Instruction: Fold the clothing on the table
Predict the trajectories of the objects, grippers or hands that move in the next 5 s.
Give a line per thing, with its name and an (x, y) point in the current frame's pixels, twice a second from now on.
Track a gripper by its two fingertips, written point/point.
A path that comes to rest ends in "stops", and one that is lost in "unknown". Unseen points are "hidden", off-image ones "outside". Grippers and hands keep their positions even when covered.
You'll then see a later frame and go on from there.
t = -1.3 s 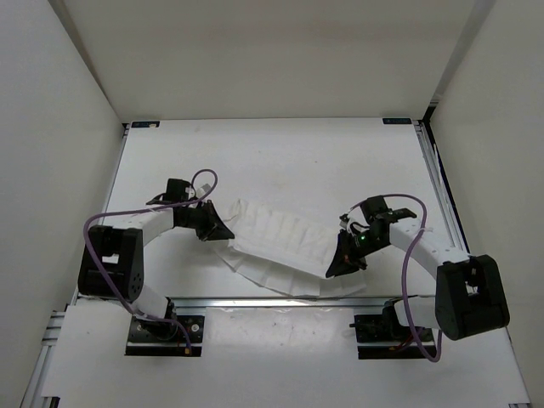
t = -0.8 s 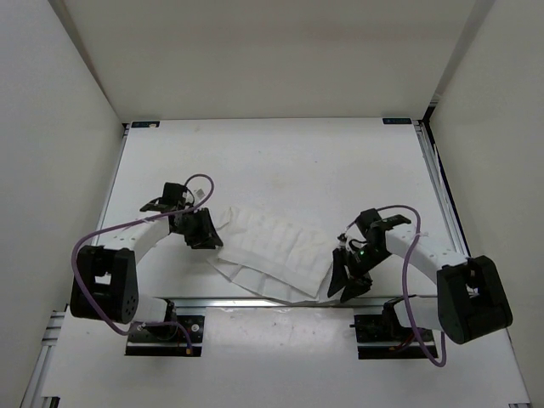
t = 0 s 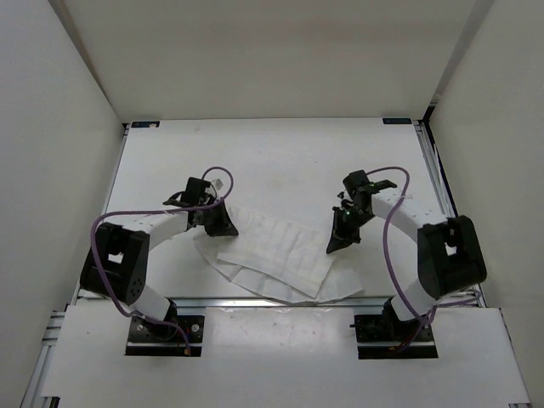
white pleated skirt: (279, 258) (279, 245) (280, 218) (277, 218) (275, 219) (279, 224) (296, 223) (311, 228) (300, 219) (290, 222) (286, 223)
robot's left gripper: (237, 232)/(237, 232) (234, 223)/(234, 223) (237, 211)/(237, 211) (232, 211)/(232, 211) (231, 212)/(231, 212) (235, 211)/(243, 208) (219, 192)/(226, 190) (238, 218)/(245, 217) (253, 226)/(259, 226) (249, 227)/(255, 226) (237, 226)/(243, 224)
robot's right gripper: (327, 251)/(327, 251) (321, 238)/(321, 238) (326, 201)/(343, 204) (343, 198)/(358, 205) (316, 204)/(326, 210) (327, 219)/(327, 219) (339, 225)/(339, 225) (357, 224)/(357, 224) (323, 193)/(323, 193) (282, 214)/(282, 214) (267, 196)/(272, 199)

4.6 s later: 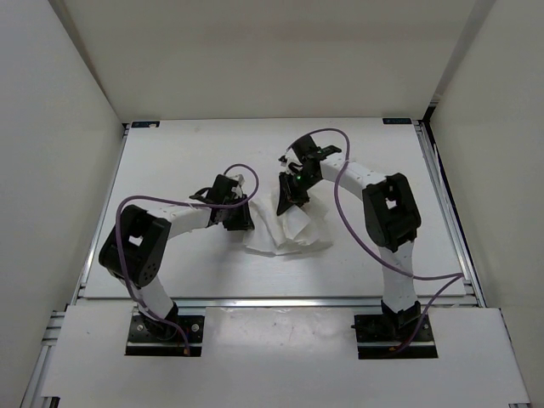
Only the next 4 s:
white pleated skirt: (288, 224) (286, 222) (285, 222) (284, 222) (280, 226) (273, 232) (269, 236) stops
robot's left gripper: (247, 228)/(253, 227) (229, 223)/(235, 221) (265, 198)/(265, 198) (248, 233)/(248, 233) (244, 233)/(244, 233) (233, 236)/(233, 236) (226, 196)/(229, 195) (201, 245)/(206, 243) (199, 246)/(203, 245)
robot's right gripper: (278, 214)/(279, 214) (273, 189)/(277, 192) (314, 185)/(314, 185) (318, 191)/(318, 191) (308, 194)/(308, 194) (298, 236)/(298, 236) (324, 171)/(330, 174) (353, 207)/(359, 213) (357, 206)/(363, 213)

